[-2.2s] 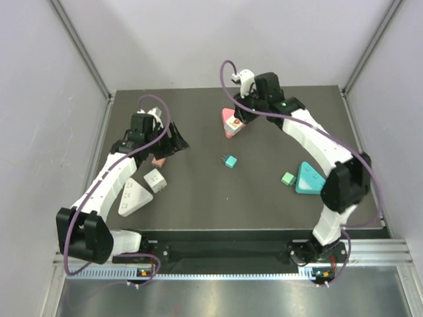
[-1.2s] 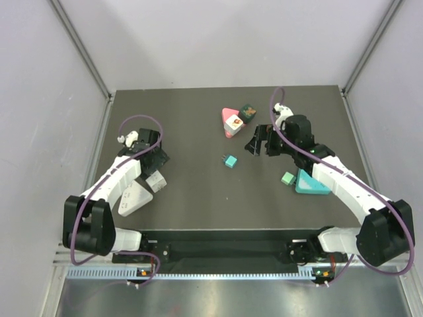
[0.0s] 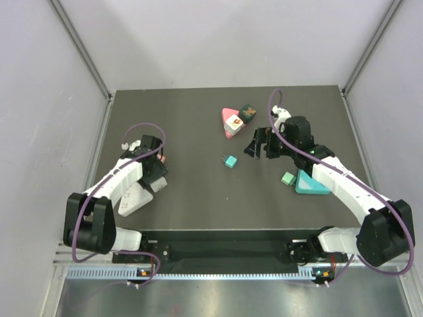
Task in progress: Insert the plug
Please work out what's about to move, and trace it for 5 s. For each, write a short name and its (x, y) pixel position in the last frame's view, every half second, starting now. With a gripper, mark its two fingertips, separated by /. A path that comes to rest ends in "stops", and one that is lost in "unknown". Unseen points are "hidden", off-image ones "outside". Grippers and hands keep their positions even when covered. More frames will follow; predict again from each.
white cube adapter: (157, 182) (178, 168) (209, 167) (222, 171) (226, 165) (226, 163) (226, 163) (227, 164) (229, 163) (233, 162) (253, 159)
robot's left gripper: (150, 184)/(162, 176) (171, 171)/(184, 166) (204, 163)/(211, 164) (211, 169)/(218, 173) (220, 163)/(229, 171) (216, 160)/(229, 171) (216, 162)/(228, 173) (216, 162)/(228, 174) (217, 161)/(229, 173) (217, 162)/(229, 174) (214, 156)/(230, 174)
robot's right gripper: (245, 151)/(263, 148) (235, 158)/(251, 153) (229, 173)/(234, 161) (228, 164)/(238, 155) (262, 149)/(280, 153) (233, 147)/(250, 142) (221, 170)/(232, 164) (220, 171)/(227, 167) (222, 165)/(229, 161) (223, 166)/(229, 163) (260, 153)/(269, 146)

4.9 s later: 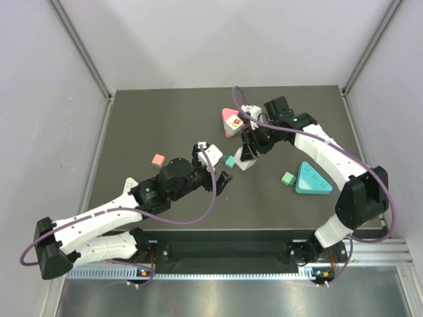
white cube adapter: (245, 158) (274, 160) (302, 161) (310, 162) (311, 163) (309, 162) (309, 162) (309, 162) (310, 163) (309, 165) (304, 166)
robot's left gripper: (216, 158)/(232, 176) (204, 155)/(222, 174) (203, 157)/(220, 175) stops
robot's right gripper: (243, 158)/(251, 152) (304, 157)/(314, 149) (307, 162)/(314, 154) (310, 164)/(317, 156) (310, 164)/(317, 157) (308, 163)/(315, 156) (308, 164)/(315, 157) (309, 164)/(316, 157) (309, 164)/(316, 157) (309, 166)/(316, 160) (303, 168)/(310, 162)

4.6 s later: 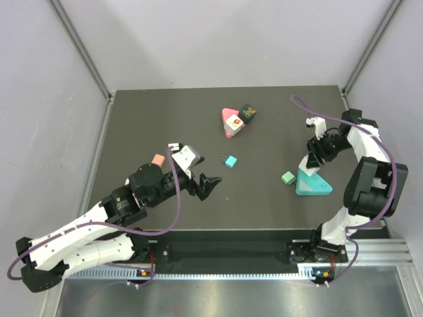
white cube adapter: (309, 165) (303, 166) (299, 168) (304, 159) (308, 150) (311, 144) (311, 144) (311, 144) (311, 144) hidden (311, 144)
small teal plug: (230, 161) (230, 161) (230, 161) (230, 161) (230, 161) (230, 161) (230, 161) hidden (230, 162) (235, 165) (241, 166)
teal triangular power strip: (311, 182) (306, 183) (303, 184) (306, 175) (308, 167) (310, 162) stops
robot's left gripper: (205, 159)/(222, 177) (203, 158)/(219, 177) (201, 157)/(218, 176) (201, 157)/(219, 174) (203, 157)/(223, 174) (211, 151)/(230, 160) (216, 154)/(232, 160) (222, 158)/(237, 165) (225, 155)/(236, 161) (231, 160)/(235, 161) (224, 164)/(233, 166)
robot's right gripper: (308, 166)/(315, 160) (301, 168)/(308, 162) (298, 170)/(305, 163) (303, 155)/(312, 150) (305, 141)/(322, 130) (309, 110)/(333, 113) (317, 136)/(318, 136) (315, 135)/(321, 137) (296, 124)/(317, 131) (269, 149)/(288, 154) (251, 168)/(268, 173)

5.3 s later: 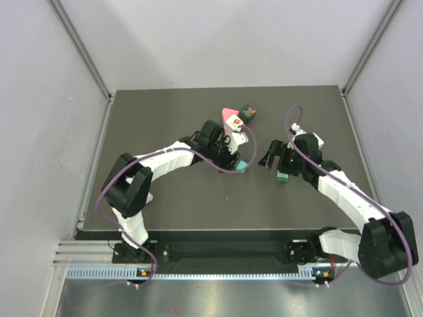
small teal plug: (241, 166) (242, 168) hidden (242, 172) (243, 173) (242, 173) (239, 176) (239, 177) stops
robot's left gripper: (229, 159)/(234, 168) (243, 157)/(243, 170) (245, 160)/(243, 173) (242, 170)/(241, 176) (248, 167)/(248, 172) (246, 174)/(245, 178) (243, 178)/(242, 181) stops
robot's right gripper: (260, 163)/(279, 167) (281, 140)/(298, 146) (281, 141)/(298, 147) (279, 148)/(295, 153) (257, 166)/(266, 164) (246, 173)/(250, 169) (240, 173)/(240, 172) (240, 174)/(241, 172) (241, 174)/(242, 172) (242, 177)/(243, 175) (239, 179)/(243, 173)

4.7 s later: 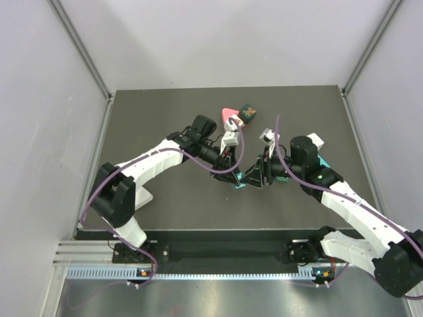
small teal plug: (239, 180) (239, 179) (242, 178) (256, 175) (295, 161) (320, 156) (328, 161) (329, 157) (326, 157) stops
robot's left gripper: (242, 180)/(240, 184) (242, 178)/(241, 182) (242, 170)/(242, 185) (228, 156)/(237, 172) (189, 137)/(210, 145) (203, 146)/(221, 156) (206, 148)/(223, 159) (208, 153)/(225, 163) stops
robot's right gripper: (240, 179)/(245, 173) (240, 177)/(242, 174) (241, 176)/(243, 175) (255, 176)/(257, 175) (303, 156)/(306, 156) (323, 156)/(327, 155) (328, 160)/(331, 159) (330, 155)/(332, 154) (326, 156)/(328, 155) stops

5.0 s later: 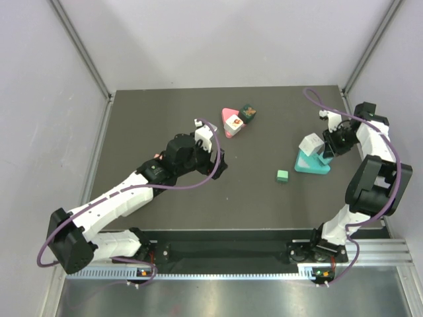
white triangular power strip: (133, 197) (133, 197) (133, 197) (133, 197) (133, 197) (133, 197) (133, 197) (133, 197) (133, 197) (136, 197) (150, 195)
robot's left gripper: (210, 154)/(227, 165) (211, 154)/(227, 165) (210, 154)/(227, 165) (209, 152)/(226, 164) (208, 150)/(225, 162) (206, 149)/(224, 161) (198, 142)/(218, 152) (153, 139)/(173, 136) (113, 195)/(125, 180) (123, 199)/(127, 192) (157, 184)/(158, 181)
robot's right gripper: (326, 156)/(328, 155) (326, 158)/(328, 157) (324, 159)/(327, 158) (323, 160)/(325, 159) (320, 160)/(322, 159) (312, 171)/(326, 167) (318, 146)/(342, 141) (288, 123)/(310, 127) (271, 130)/(289, 133) (267, 132)/(284, 134) (267, 136)/(285, 139)

